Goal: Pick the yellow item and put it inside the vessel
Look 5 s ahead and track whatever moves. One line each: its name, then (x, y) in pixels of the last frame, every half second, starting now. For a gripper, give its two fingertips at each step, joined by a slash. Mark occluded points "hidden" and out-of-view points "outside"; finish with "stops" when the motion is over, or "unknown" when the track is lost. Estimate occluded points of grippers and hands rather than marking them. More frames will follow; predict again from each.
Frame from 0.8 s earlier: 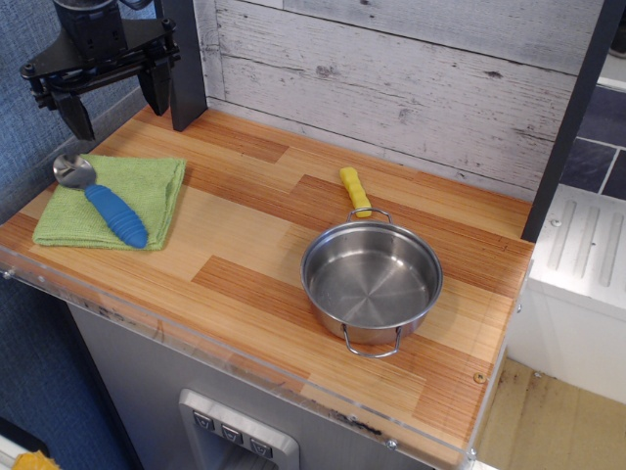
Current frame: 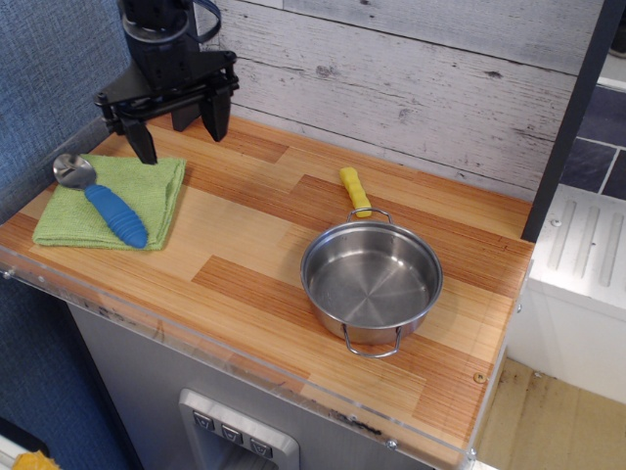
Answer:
yellow crinkled stick: (356, 192) (356, 192) (356, 192) (357, 191) (358, 191) (351, 177) (353, 163) (359, 192) (355, 242) (361, 275) (365, 280)
black robot gripper: (151, 164)/(219, 140) (238, 175)/(303, 156) (306, 182)/(371, 169) (323, 190)/(370, 182) (340, 198)/(369, 194) (338, 187)/(361, 185) (338, 173)/(363, 171) (344, 204)/(371, 202) (339, 254)/(369, 253) (346, 287)/(375, 286) (339, 290)/(385, 287)

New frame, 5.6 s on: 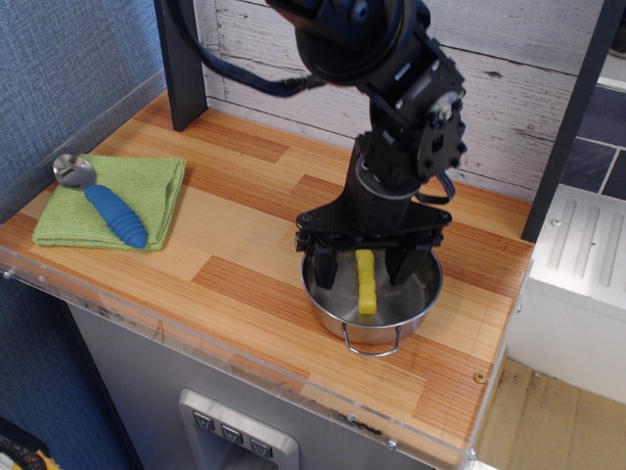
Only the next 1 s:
black robot gripper: (325, 288)/(397, 284) (323, 252)/(402, 247) (322, 231)/(405, 225)

